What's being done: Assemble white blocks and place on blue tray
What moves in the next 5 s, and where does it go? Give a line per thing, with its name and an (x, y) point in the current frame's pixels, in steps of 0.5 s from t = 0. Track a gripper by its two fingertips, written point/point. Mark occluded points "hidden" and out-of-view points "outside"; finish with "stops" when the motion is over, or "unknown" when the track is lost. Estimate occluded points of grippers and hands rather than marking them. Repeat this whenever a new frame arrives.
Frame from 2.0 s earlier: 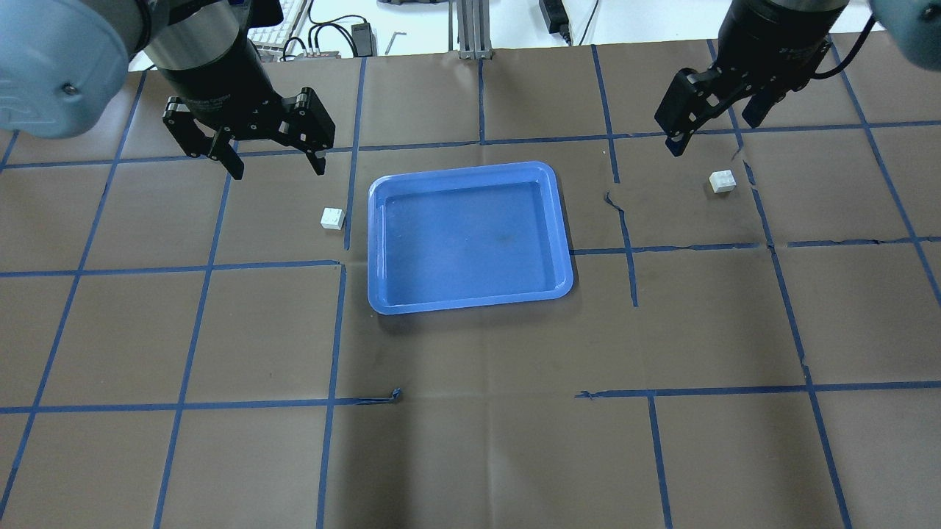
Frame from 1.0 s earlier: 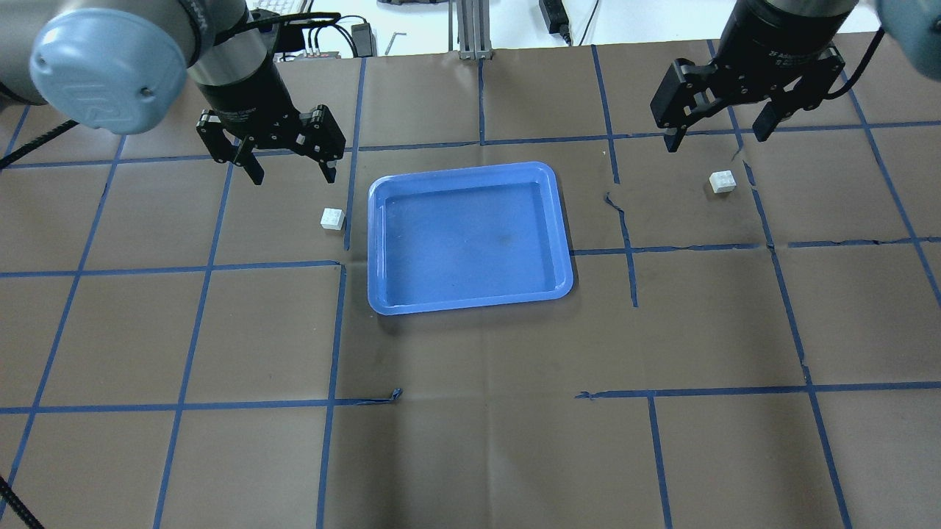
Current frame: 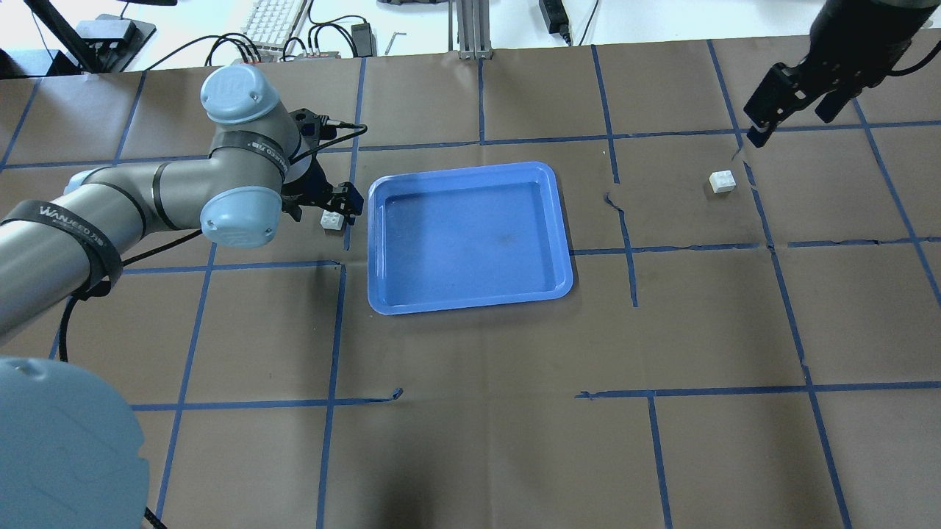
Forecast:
white block: (332, 219) (332, 219) (332, 219) (332, 219) (323, 208) (375, 213) (419, 228) (444, 239) (450, 244) stops
white block: (722, 182) (722, 182) (722, 182) (722, 182) (722, 182) (722, 182) (722, 182) (722, 182) (722, 182) (722, 178) (715, 158)
robot's left gripper: (303, 215)/(350, 219) (306, 213)/(351, 218) (310, 214)/(354, 220) (324, 218)/(344, 221) (313, 207)/(331, 211) (380, 208)/(396, 218) (430, 231)/(437, 248) (439, 231)/(441, 249) (444, 237)/(446, 255) (444, 225)/(449, 263) (432, 202)/(440, 252)
robot's right gripper: (787, 136)/(843, 109) (820, 120)/(848, 83) (793, 124)/(797, 83) (773, 155)/(766, 115) (750, 186)/(740, 145) (739, 202)/(728, 162) (734, 206)/(724, 170) (729, 200)/(722, 176) (728, 195)/(723, 176) (728, 186)/(724, 170) (724, 165)/(720, 149)

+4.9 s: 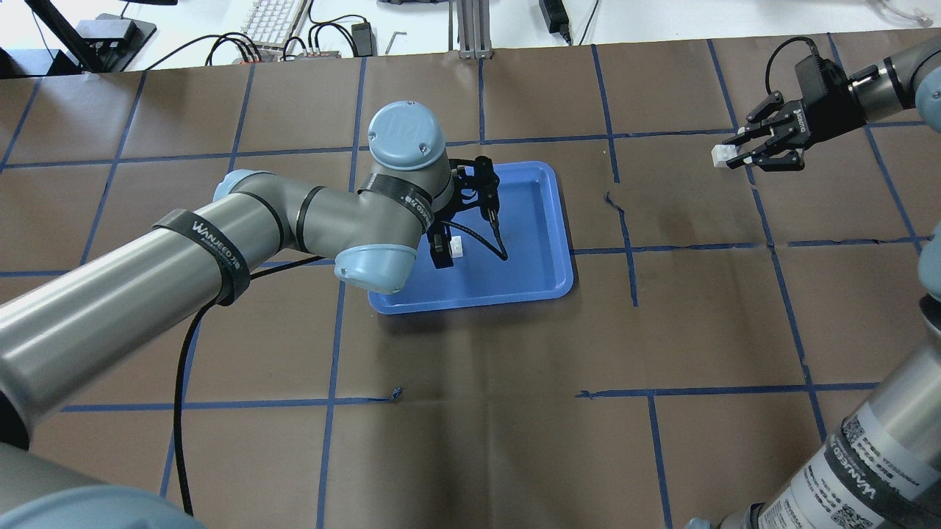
white block: (723, 156) (666, 169) (589, 183) (547, 195) (502, 220) (480, 233) (477, 237) (475, 240) stops
robot's left gripper: (435, 205)/(443, 253) (393, 191)/(403, 247) (343, 178)/(365, 240) (278, 171)/(342, 205) (237, 178)/(315, 179) (227, 169)/(306, 165) (229, 165)/(309, 160) (210, 157)/(292, 153) (186, 167)/(266, 163) (191, 171)/(271, 167) (192, 171)/(272, 167)
robot's right gripper: (727, 165)/(724, 149) (675, 177)/(670, 160) (586, 194)/(581, 177) (520, 212)/(518, 195) (489, 233)/(489, 216) (482, 246)/(482, 229) (478, 249)/(478, 232) stops

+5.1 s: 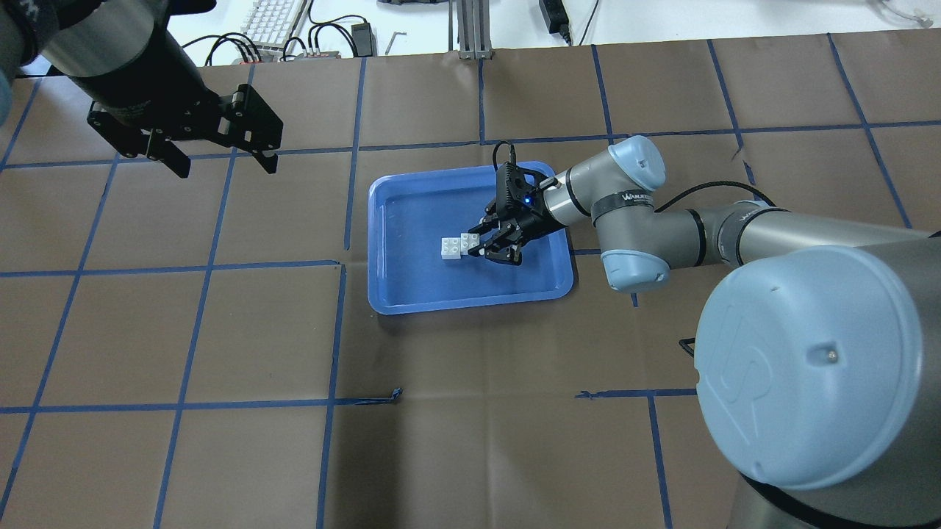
robot's right gripper: (472, 253)/(472, 236) (471, 254)/(472, 237) (471, 256)/(472, 239) (471, 257)/(472, 240) (471, 257)/(472, 240) (472, 260)/(473, 235) (476, 263)/(478, 224) (490, 236)/(506, 196) (526, 199)/(558, 163) (569, 170)/(614, 141) (618, 163)/(681, 148)

